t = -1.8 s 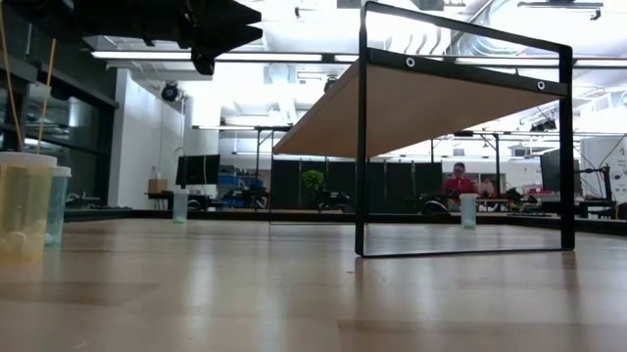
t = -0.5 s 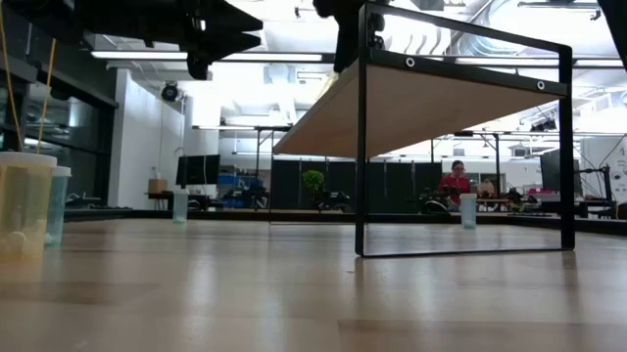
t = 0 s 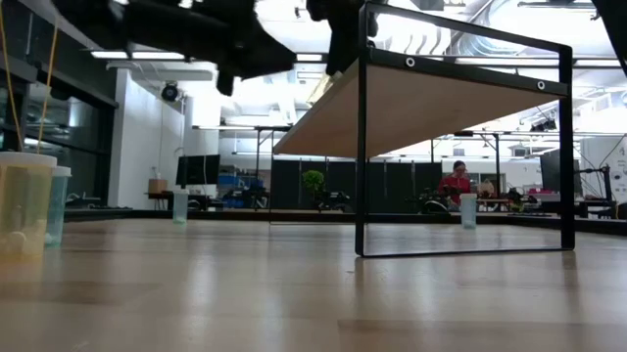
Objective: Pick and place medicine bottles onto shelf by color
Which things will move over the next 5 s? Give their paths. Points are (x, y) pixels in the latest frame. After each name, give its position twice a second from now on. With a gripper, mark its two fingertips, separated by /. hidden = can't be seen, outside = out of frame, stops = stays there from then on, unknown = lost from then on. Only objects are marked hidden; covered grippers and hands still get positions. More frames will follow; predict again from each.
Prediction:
robot's left gripper: (295, 64)/(298, 60) (314, 91)/(314, 91) (319, 98)/(319, 98) (319, 103)/(319, 103) (282, 108)/(282, 108) (255, 89)/(255, 89) (254, 86)/(254, 86) (255, 86)/(255, 86) (255, 86)/(255, 86) (255, 87)/(255, 87) (250, 89)/(250, 89)
robot's right gripper: (330, 75)/(334, 81) (331, 76)/(334, 82) (328, 74)/(331, 81) (316, 71)/(320, 77) (313, 77)/(318, 81) (306, 107)/(313, 108) (307, 112)/(314, 114) (307, 112)/(314, 114) (306, 111)/(315, 114) (311, 103)/(321, 105) (327, 46)/(334, 49)

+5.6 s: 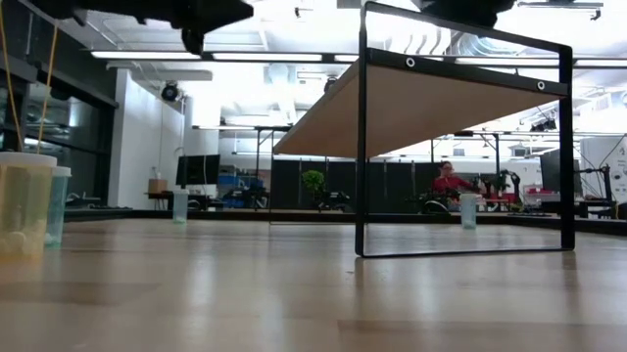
robot's left gripper: (254, 13)/(254, 13) (249, 77)/(249, 77) (273, 37)/(272, 29) (250, 48)/(225, 30) (186, 52)/(122, 29) (213, 68)/(171, 55) (261, 39)/(246, 31) (282, 12)/(284, 2) (263, 16)/outside stops
robot's right gripper: outside/(419, 14) (422, 24)/(423, 35) (423, 5)/(426, 14) (422, 1)/(425, 10) (422, 2)/(424, 10) (421, 2)/(424, 10) (421, 3)/(424, 11) (421, 7)/(424, 16) (421, 7)/(424, 16) (421, 14)/(426, 22) (421, 15)/(426, 22)

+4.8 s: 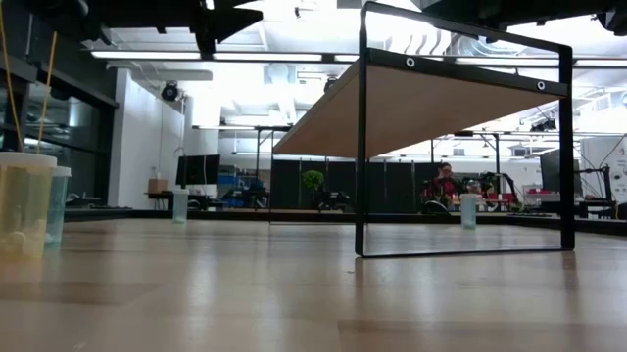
robot's left gripper: (262, 13)/outside (263, 16)/outside (263, 16)/outside (264, 22)/(266, 1) (264, 21)/(266, 0) (268, 17)/outside (307, 58)/(305, 38) (196, 52)/(158, 17) (130, 105)/(57, 72) (85, 164)/outside (69, 183)/outside

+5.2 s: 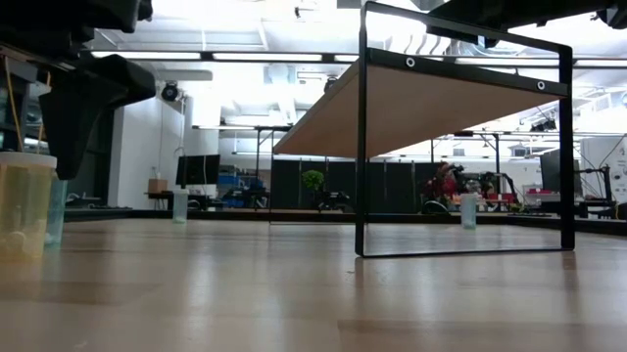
yellow medicine bottle: (21, 206) (21, 206) (23, 206) (74, 175) (195, 100) (254, 83) (272, 104) (286, 121) stops
robot's left gripper: (70, 183)/outside (79, 181)/outside (68, 180)/(3, 179) (73, 179)/(33, 180) (195, 88)/(176, 86) (281, 60)/(280, 60) (280, 103)/(284, 101) (283, 113)/(286, 111) stops

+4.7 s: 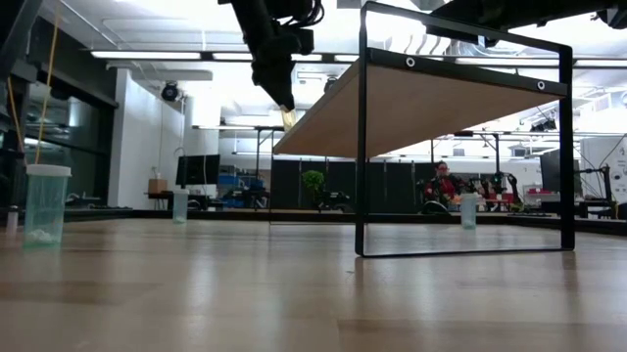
robot's left gripper: (288, 111)/(290, 109) (288, 110)/(291, 108) (289, 110)/(293, 106) (299, 82)/(306, 77) (298, 52)/(308, 44) (266, 30)/(269, 15) (267, 26)/(270, 12) stops
robot's right gripper: (420, 23)/(424, 30) (420, 23)/(424, 30) (420, 23)/(424, 30) (420, 23)/(424, 30) (420, 26)/(424, 32) (420, 15)/(424, 23) (453, 79)/(469, 81) (463, 161)/(479, 163) (459, 188)/(476, 190) (456, 199)/(473, 201) (456, 201)/(471, 202)

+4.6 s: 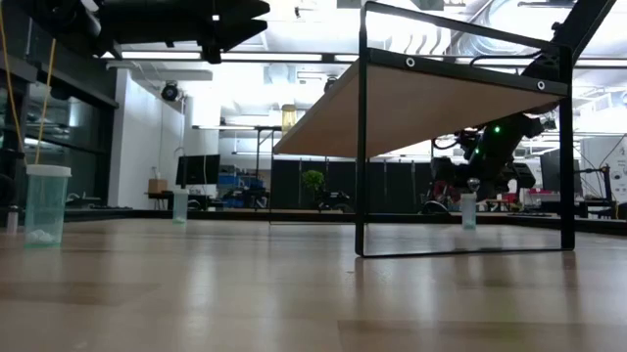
pink medicine bottle: (468, 210) (468, 205) (467, 199) (416, 163) (364, 126) (320, 99) (305, 108) stops
robot's right gripper: (455, 200)/(472, 202) (457, 201)/(469, 202) (455, 189)/(466, 190) (424, 96)/(429, 101) (362, 76)/(367, 79) (300, 88)/(306, 91) (292, 98)/(297, 100) stops

